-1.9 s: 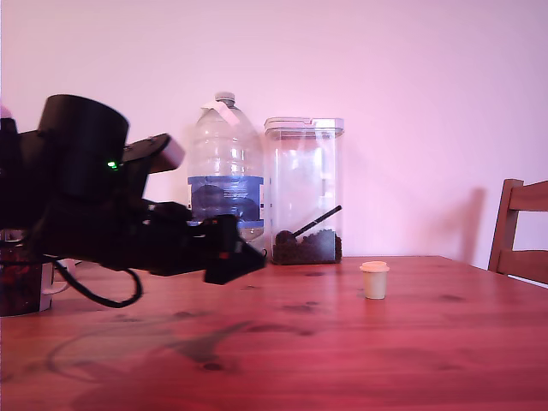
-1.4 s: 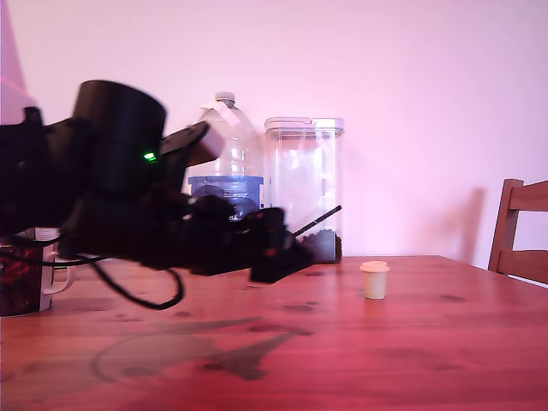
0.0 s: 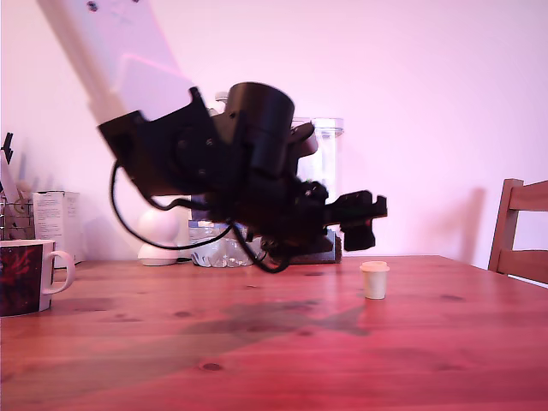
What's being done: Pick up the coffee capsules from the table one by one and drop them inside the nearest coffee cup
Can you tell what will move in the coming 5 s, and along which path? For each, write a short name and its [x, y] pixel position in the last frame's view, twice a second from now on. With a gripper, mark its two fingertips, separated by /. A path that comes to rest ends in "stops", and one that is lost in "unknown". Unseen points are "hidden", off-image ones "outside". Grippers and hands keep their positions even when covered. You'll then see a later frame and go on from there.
small cream coffee capsule with orange lid: [374, 280] [374, 280] [374, 280] [374, 280] [374, 280] [374, 280] [378, 280] [379, 277] [375, 247] [333, 207] [266, 189]
black robot gripper: [373, 243]/[330, 247] [380, 258]/[338, 261] [386, 273]/[345, 275] [392, 285]/[351, 287] [394, 287]/[357, 289] [396, 289]/[363, 292] [395, 292]/[370, 295] [395, 290]/[371, 291] [392, 262]/[367, 261] [349, 221]/[325, 222] [282, 204]/[258, 205]

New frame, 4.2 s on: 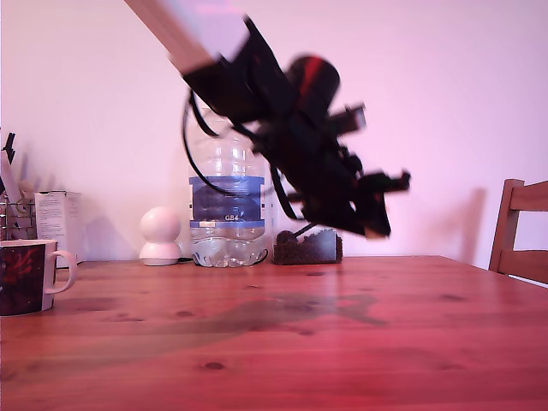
small cream coffee capsule with orange lid: [372, 220] [307, 199] [237, 186] [151, 187] [65, 187] hidden [8, 161] [7, 166] [6, 185] [6, 218] hidden
black robot gripper: [389, 234]/[364, 235] [323, 213]/[299, 214] [252, 202]/[227, 203] [167, 203]/[141, 204] [82, 204]/[53, 206] [23, 205]/[8, 207] [16, 188]/[0, 190] [24, 182]/[0, 184] [23, 199]/[0, 201] [22, 234]/[0, 234] [31, 233]/[0, 236]

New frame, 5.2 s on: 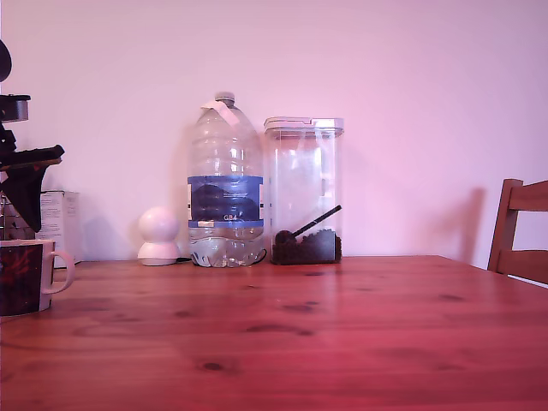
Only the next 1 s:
black robot gripper: [38, 231]/[0, 237] [36, 192]/[0, 198] [16, 125]/[0, 132]

